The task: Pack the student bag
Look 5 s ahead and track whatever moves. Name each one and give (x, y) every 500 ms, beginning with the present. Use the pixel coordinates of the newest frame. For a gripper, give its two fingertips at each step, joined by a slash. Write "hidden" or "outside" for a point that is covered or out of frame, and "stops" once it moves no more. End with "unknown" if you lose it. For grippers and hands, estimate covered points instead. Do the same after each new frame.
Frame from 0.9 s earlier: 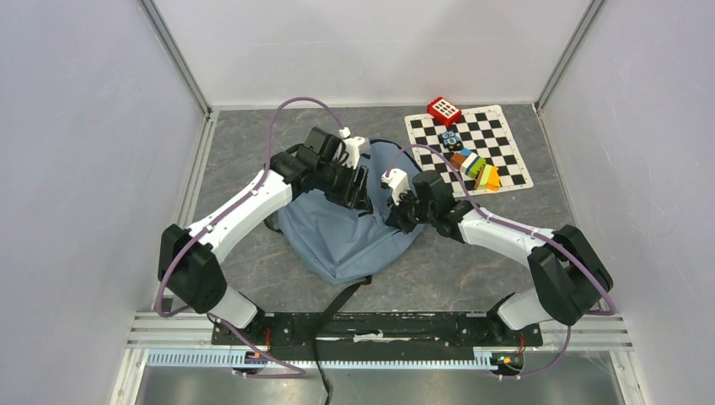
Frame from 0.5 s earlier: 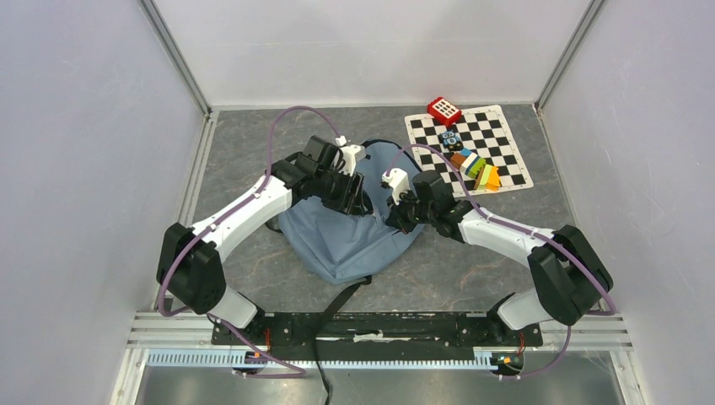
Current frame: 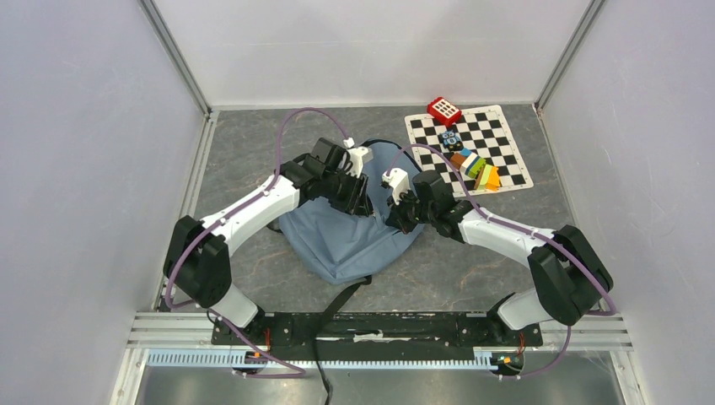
robot's left gripper: (362, 211)/(369, 214) (367, 216)/(367, 216) (367, 200)/(367, 200) (367, 200)/(367, 200) (370, 200)/(370, 200) (369, 200)/(369, 200) (369, 200)/(369, 200) (349, 182)/(349, 182) (340, 173)/(340, 173) (333, 172)/(333, 172) (317, 169)/(340, 168)
robot's right gripper: (387, 221)/(387, 221) (387, 221)/(387, 221) (389, 217)/(389, 217) (392, 218)/(392, 218) (379, 222)/(391, 206) (371, 220)/(379, 210) (380, 217)/(380, 217) (384, 220)/(384, 220) (386, 221)/(386, 221) (386, 221)/(386, 221) (380, 221)/(392, 207)

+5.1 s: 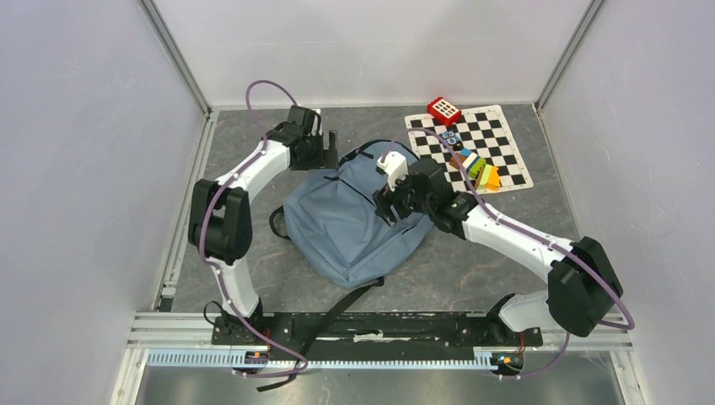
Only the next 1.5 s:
robot's left gripper: (312, 168)/(338, 166) (284, 165)/(313, 160) (252, 173)/(283, 163) unknown
robot's right gripper: (377, 211)/(393, 193) (441, 171)/(468, 161) (482, 175)/(514, 171) unknown

